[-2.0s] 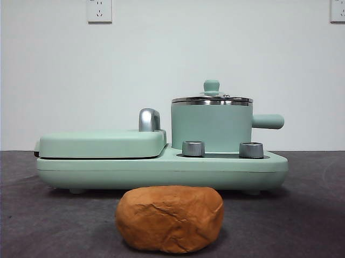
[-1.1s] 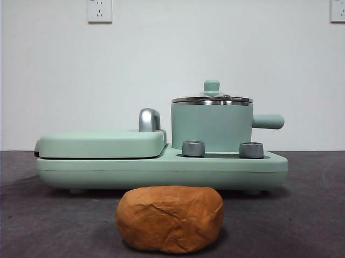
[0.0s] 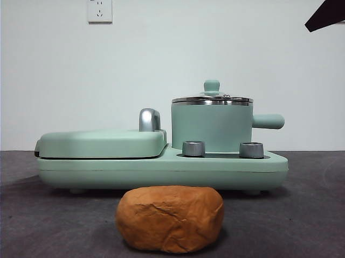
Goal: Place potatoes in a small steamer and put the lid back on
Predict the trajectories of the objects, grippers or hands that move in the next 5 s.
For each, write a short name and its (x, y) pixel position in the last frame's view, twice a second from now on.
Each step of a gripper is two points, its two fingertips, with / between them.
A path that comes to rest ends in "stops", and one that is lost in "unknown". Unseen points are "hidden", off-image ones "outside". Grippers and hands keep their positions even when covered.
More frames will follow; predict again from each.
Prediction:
left gripper: outside (96, 10)/(114, 2) (154, 56)/(174, 49) (188, 69)/(208, 64) (202, 87)/(222, 83) (204, 90)/(223, 86) (204, 89)/(224, 85) (205, 92)/(225, 89) (215, 90)/(221, 87) (220, 88)/(221, 87) (219, 84)/(220, 83)

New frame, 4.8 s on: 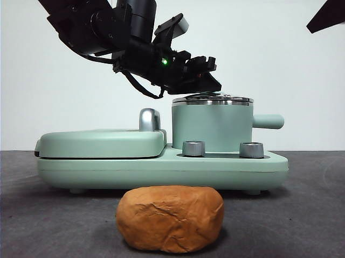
glass lid with green knob: (212, 95) (210, 89) (205, 78) (187, 45) (161, 11) (136, 0) (109, 0) (77, 1) stops
orange-brown potato: (170, 219) (170, 219) (170, 219) (170, 219) (170, 219) (170, 219) (170, 219) (170, 219) (170, 219) (173, 194) (207, 80)
left gripper: (220, 88)/(221, 87) (217, 80)/(218, 78) (212, 68)/(213, 66) (193, 32)/(195, 30) (177, 2)/(179, 0) outside outside outside outside outside outside
right gripper: (310, 31)/(308, 28) (310, 31)/(308, 28) (310, 31)/(308, 28) (310, 30)/(308, 27) (305, 29)/(303, 25) (282, 37)/(279, 34) (242, 74)/(238, 67) (200, 152)/(199, 131) (163, 215)/(174, 190) (171, 209)/(188, 190) (203, 83)/(223, 79)

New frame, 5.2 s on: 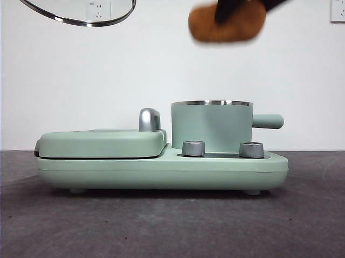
glass lid with green knob: (75, 0) (76, 0) (77, 0) (77, 0) (77, 0) (88, 2) (135, 16) (178, 40) (199, 59) (207, 81) (213, 90)
orange-brown potato: (227, 21) (237, 24) (222, 68) (213, 100) hidden hidden hidden hidden hidden hidden hidden
left gripper: outside outside outside outside outside outside (151, 1)/(153, 0) (184, 24)/(186, 22) (206, 46)/(208, 44) (214, 70)/(215, 68) (220, 83)/(221, 81)
right gripper: (220, 20)/(241, 23) (228, 22)/(249, 24) (215, 68)/(236, 66) (206, 103)/(224, 102) (208, 101)/(223, 101) (224, 30)/(234, 33) outside outside outside outside outside

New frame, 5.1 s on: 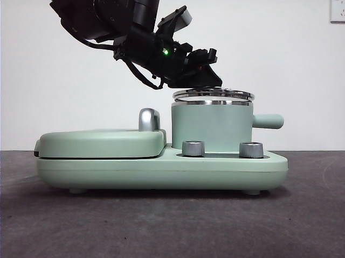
left gripper: (220, 84)/(222, 82) (220, 87)/(221, 85) (219, 88)/(220, 85) (219, 88)/(220, 85) (219, 88)/(220, 85) (219, 88)/(220, 85) (212, 90)/(221, 88) (200, 87)/(221, 84) (182, 63)/(204, 56) (147, 38)/(168, 22) (105, 33)/(124, 10)

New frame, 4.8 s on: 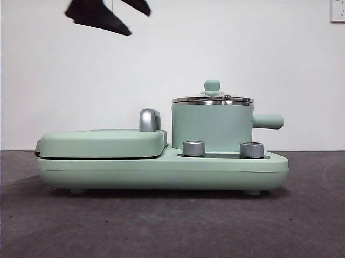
left gripper: (130, 34)/(150, 13) (73, 32)/(93, 6) (46, 22)/(56, 8) (43, 15)/(47, 11) outside outside outside outside outside outside outside

